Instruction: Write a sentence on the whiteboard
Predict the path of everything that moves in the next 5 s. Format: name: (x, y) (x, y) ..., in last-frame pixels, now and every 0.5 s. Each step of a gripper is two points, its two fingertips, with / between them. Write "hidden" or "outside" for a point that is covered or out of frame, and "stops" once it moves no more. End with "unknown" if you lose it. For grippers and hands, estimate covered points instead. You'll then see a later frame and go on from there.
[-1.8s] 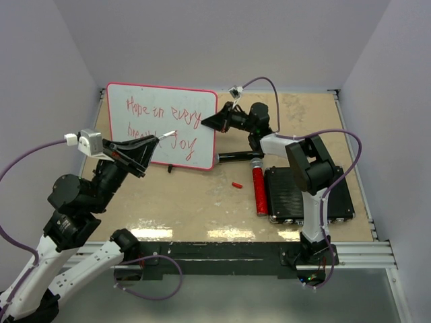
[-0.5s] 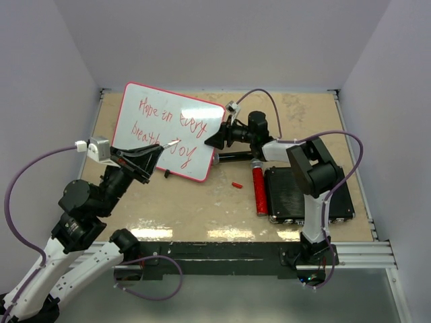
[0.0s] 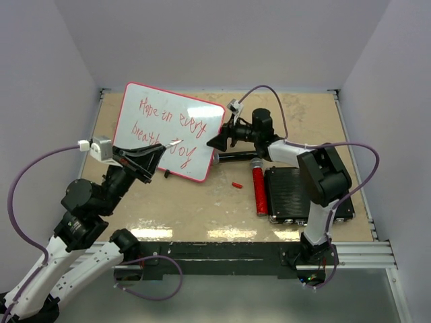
white marker pen: (163, 147) (171, 150) (182, 171) (181, 175) (180, 177) (180, 177) (184, 180) (191, 184) (195, 183) (199, 182) (203, 180)
robot's left gripper: (162, 144)/(164, 145) (170, 146)/(171, 147) (182, 168)/(183, 169) (179, 174)/(180, 175) (178, 175)/(179, 175) (178, 175)/(179, 176) (181, 177)/(182, 178) (191, 182)/(192, 183) (199, 180)/(200, 180) (204, 179)/(205, 180) (202, 177)/(203, 178)
robot's right gripper: (207, 143)/(215, 133) (221, 149)/(229, 135) (234, 172)/(235, 155) (235, 180)/(237, 174) (236, 187)/(238, 181) (237, 186)/(239, 182) (235, 183)/(236, 181) (236, 187)/(236, 185) (230, 188)/(230, 187) (228, 186)/(228, 184) (230, 184)/(229, 183)

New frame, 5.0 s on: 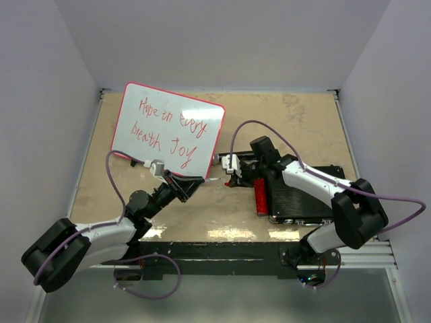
white marker pen: (203, 180) (205, 183) (206, 184) (206, 184) (207, 185) (207, 186) (208, 188) (208, 189) (207, 190) (206, 187) (205, 183)
robot's left gripper: (202, 177)/(203, 178) (204, 181)/(205, 182) (204, 181)/(205, 182) (205, 182)/(206, 183) (205, 182)/(206, 183) (206, 183)/(207, 184) (207, 184)/(208, 185) (208, 187)/(209, 188) (208, 187)/(209, 188) (210, 191)/(211, 191) (210, 190)/(211, 190)
robot's right gripper: (230, 184)/(230, 183) (229, 183)/(229, 182) (228, 184)/(228, 182) (228, 184)/(228, 183) (227, 186)/(227, 185) (227, 186)/(226, 184) (226, 188)/(226, 186) (227, 191)/(227, 189) (225, 191)/(225, 189) (225, 194)/(225, 192) (225, 195)/(225, 193)

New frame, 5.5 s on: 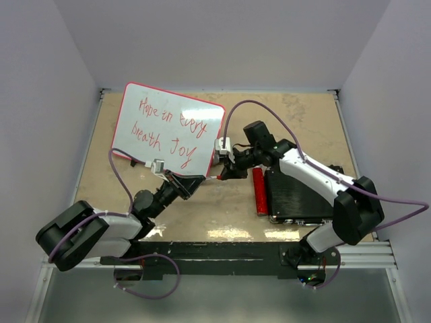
white marker pen: (203, 178) (206, 177) (207, 178) (207, 178) (208, 180) (208, 181) (209, 182) (211, 183) (215, 184) (214, 188) (206, 198)
red marker cap: (222, 178) (224, 178) (223, 179) (224, 180) (224, 182) (225, 184) (226, 186) (228, 188) (233, 188) (232, 192) (221, 201)
robot's left gripper: (205, 177)/(205, 177) (212, 176)/(213, 176) (212, 176)/(213, 176) (213, 177)/(214, 178) (212, 179)/(212, 180) (211, 179)/(212, 180) (212, 180)/(213, 181) (215, 182)/(216, 183) (223, 183)/(224, 184) (222, 185)/(223, 186) (209, 195)/(210, 196)
robot's right gripper: (220, 178)/(220, 176) (222, 179)/(222, 177) (221, 181)/(220, 177) (218, 190)/(214, 179) (226, 188)/(222, 174) (226, 192)/(223, 182) (226, 191)/(225, 188) (228, 194)/(226, 191) (233, 195)/(232, 192) (228, 196)/(225, 187) (237, 180)/(235, 161)

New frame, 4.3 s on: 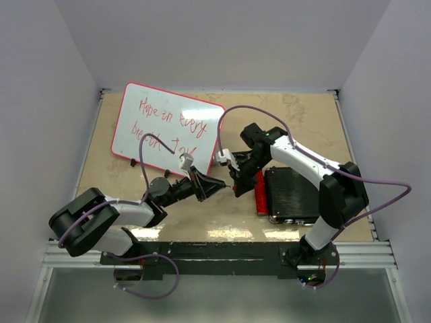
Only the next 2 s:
white marker pen: (218, 184) (209, 194) (203, 202) (205, 213) (207, 220)
red marker cap: (236, 188) (225, 198) (216, 205) (219, 214) (221, 221)
robot's left gripper: (225, 183)/(226, 184) (214, 191)/(215, 192) (203, 198)/(204, 199) (185, 190)/(199, 188) (163, 152)/(185, 152)
robot's right gripper: (235, 196)/(234, 193) (232, 188)/(229, 170) (239, 182)/(238, 163) (244, 177)/(245, 158) (259, 133)/(279, 117)

